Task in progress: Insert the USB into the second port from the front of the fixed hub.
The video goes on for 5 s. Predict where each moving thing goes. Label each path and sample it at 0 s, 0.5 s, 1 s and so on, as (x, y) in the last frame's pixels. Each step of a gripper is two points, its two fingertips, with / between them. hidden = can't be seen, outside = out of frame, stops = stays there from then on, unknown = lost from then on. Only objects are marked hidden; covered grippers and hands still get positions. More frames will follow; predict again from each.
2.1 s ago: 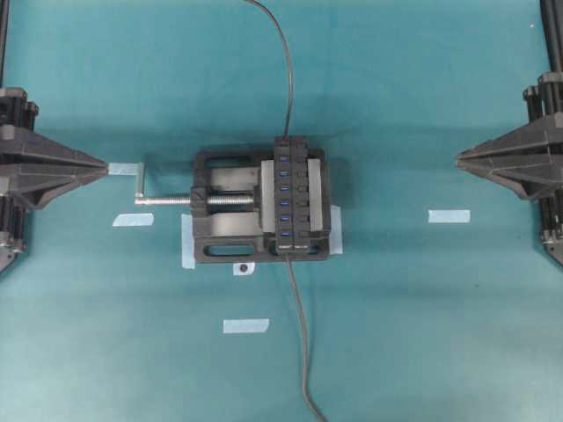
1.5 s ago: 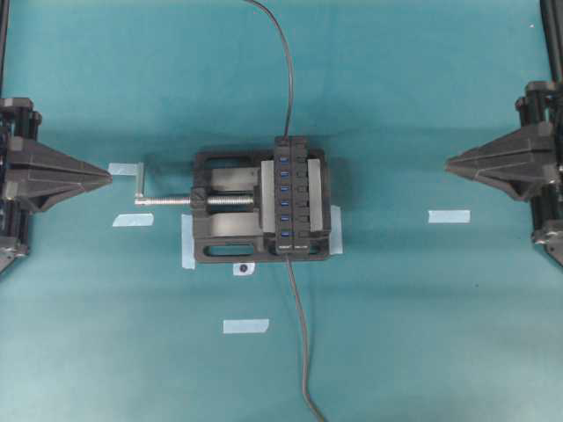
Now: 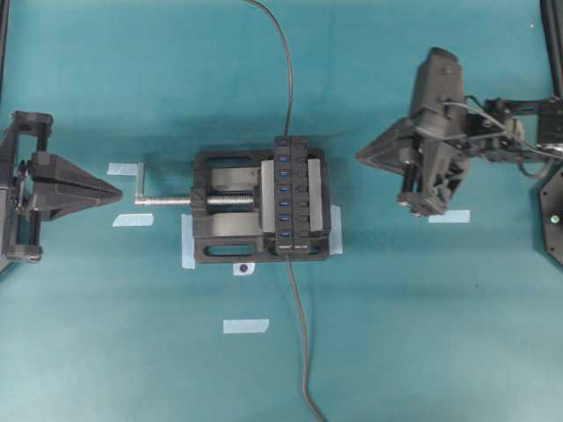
robot's right gripper: (358, 154)/(358, 154) (336, 148)/(336, 148) (316, 143)/(316, 143) (305, 135)/(305, 135) (298, 131)/(299, 129) (292, 154)/(303, 106) (279, 150)/(290, 105) (276, 152)/(286, 110) (278, 144)/(282, 125) (278, 141)/(280, 136) (275, 140)/(277, 134)

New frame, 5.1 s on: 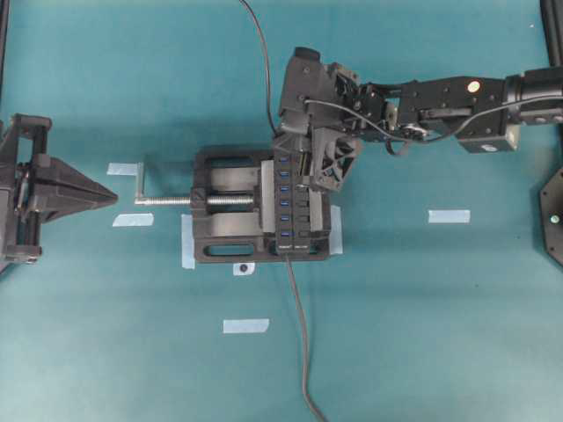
black USB plug with cable: (279, 140) (280, 141) (277, 149) (275, 156) (277, 172) (280, 191) (280, 201) (280, 210) (280, 213) stops
robot's right gripper: (273, 138)/(274, 133) (275, 141)/(276, 136) (274, 138)/(275, 133) (273, 149)/(274, 144) (270, 175)/(271, 170) (275, 191)/(276, 186) (276, 199)/(277, 194) (275, 209)/(275, 203) (276, 210)/(276, 205) (277, 211)/(278, 206) (281, 213)/(282, 208)

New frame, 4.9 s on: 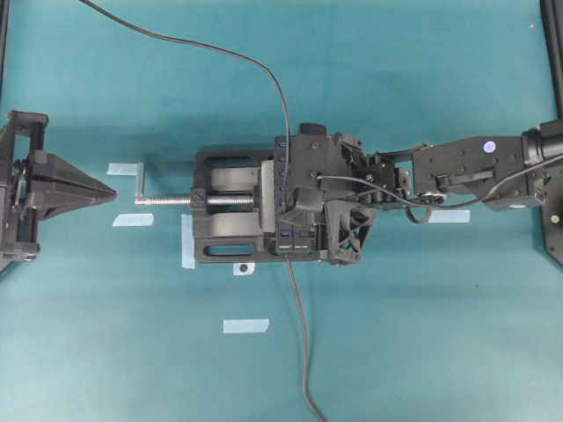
robot's right gripper: (281, 213)/(281, 207) (280, 212)/(280, 207) (283, 211)/(283, 206) (283, 211)/(283, 206) (283, 212)/(284, 207) (287, 215)/(287, 210) (290, 216)/(290, 212) (288, 215)/(289, 212) (288, 224)/(289, 206) (286, 234)/(290, 190) (283, 234)/(288, 188)

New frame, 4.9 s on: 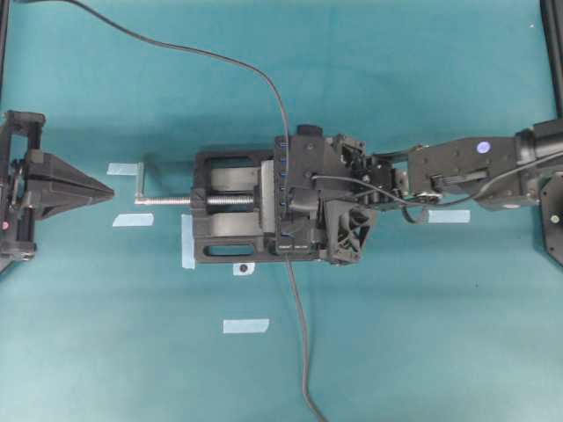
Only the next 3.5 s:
robot's right gripper: (284, 234)/(289, 189) (284, 234)/(288, 187) (301, 234)/(305, 186) (321, 232)/(323, 183) stops

